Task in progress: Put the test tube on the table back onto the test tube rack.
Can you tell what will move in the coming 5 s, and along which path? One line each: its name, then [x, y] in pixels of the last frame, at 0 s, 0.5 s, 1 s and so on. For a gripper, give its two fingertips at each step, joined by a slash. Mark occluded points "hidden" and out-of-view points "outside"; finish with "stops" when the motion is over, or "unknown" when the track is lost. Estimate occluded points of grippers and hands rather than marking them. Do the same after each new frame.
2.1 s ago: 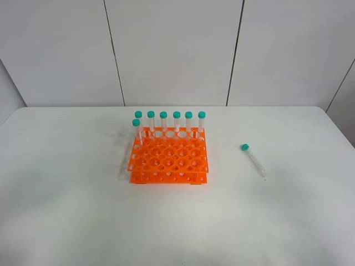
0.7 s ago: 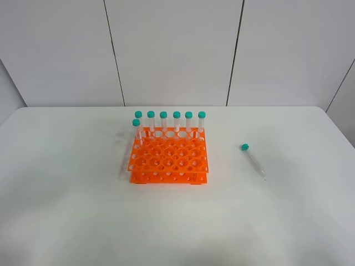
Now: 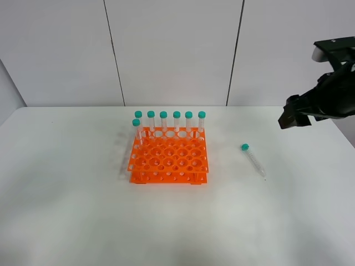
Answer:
clear test tube with teal cap: [254, 160] [254, 160] [254, 160] [254, 160] [254, 160] [254, 160] [254, 160] [254, 160] [254, 160] [255, 151] [250, 126]
right gripper: [282, 125]/[300, 122] [264, 150]/[290, 142] [256, 156]/[282, 150] [251, 164]/[277, 159] [247, 168]/[270, 162] [247, 170]/[270, 163] [247, 171]/[271, 165] [249, 172]/[271, 167] [254, 173]/[268, 170] [258, 165]/[265, 163] [253, 142]/[260, 140]

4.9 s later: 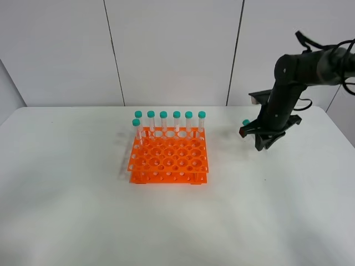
clear test tube with teal cap: [255, 135] [232, 98] [218, 92] [224, 110] [207, 121] [206, 127] stops
left gripper: outside outside outside outside outside outside outside [103, 166]/[91, 128] [150, 95]/[132, 62] [181, 119]/[165, 93] [201, 120]/[188, 100]
right gripper: [259, 150]/[266, 149] [235, 115]/[240, 112] [219, 111]/[222, 105] [218, 131]/[226, 124] [201, 144]/[211, 136] [201, 150]/[211, 141] stops

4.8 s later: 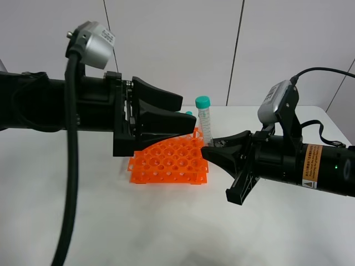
clear test tube with teal cap: [206, 129] [206, 129] [206, 129] [206, 128] [206, 125] [205, 122] [202, 120] stops
left gripper: [195, 125]/[182, 103] [207, 115]/[195, 97] [215, 111]/[205, 96] [218, 111]/[211, 99] [218, 106]/[213, 98] [219, 103]/[214, 95] [215, 101]/[209, 93] stops
right gripper: [201, 152]/[211, 142] [201, 152]/[211, 142] [201, 152]/[211, 142] [201, 152]/[211, 142] [198, 154]/[209, 142] [193, 160]/[208, 140] [230, 163]/[233, 152] [265, 170]/[258, 156] [277, 170]/[274, 150] [296, 165]/[301, 149] [340, 166]/[345, 153]

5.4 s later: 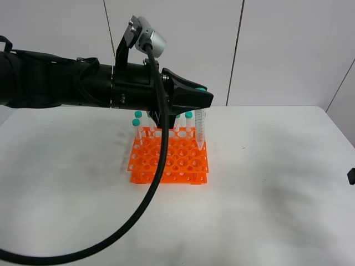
clear test tube with teal cap: [200, 119] [200, 119] [200, 119] [201, 120] [202, 121] [202, 121] [202, 121] [202, 120] [202, 120] [198, 118] [182, 116]
left gripper: [212, 100]/[207, 93] [212, 100]/[207, 93] [213, 101]/[207, 93] [214, 101]/[209, 93] [215, 101]/[210, 93] [215, 101]/[210, 93] [215, 101]/[210, 93] [215, 101]/[210, 93] [215, 101]/[210, 93] [211, 100]/[206, 92] [195, 102]/[189, 94]

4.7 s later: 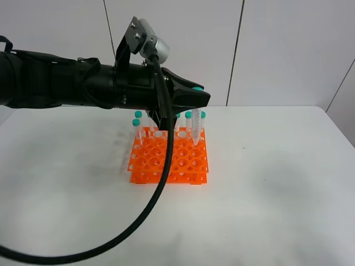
clear test tube with teal cap: [196, 116] [174, 115] [152, 113] [150, 110] [156, 114] [152, 116] [150, 118] [150, 120] [151, 121] stops
left gripper: [209, 100]/[204, 91] [187, 103]/[180, 95] [165, 100]/[158, 95] [157, 89]/[148, 88] [162, 96]/[154, 95] [156, 99]/[148, 98] [153, 102]/[145, 101] [154, 105]/[146, 103] [155, 106]/[147, 105] stops

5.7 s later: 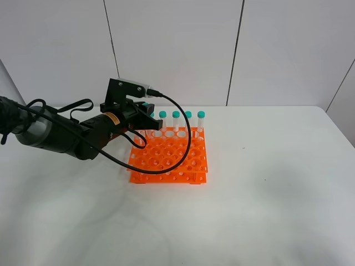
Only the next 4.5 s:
clear test tube with teal cap: [148, 124] [149, 126] [149, 130] [150, 133] [150, 135] [150, 135] [151, 134] [151, 134] [150, 136] [149, 137]
left gripper: [153, 108]/[144, 107] [153, 111]/[144, 110] [153, 114]/[145, 113] [153, 118]/[145, 117] [153, 120]/[145, 119] [153, 120]/[145, 119] [154, 118]/[145, 117] [154, 119]/[145, 118] [153, 121]/[145, 120] [153, 122]/[145, 121]

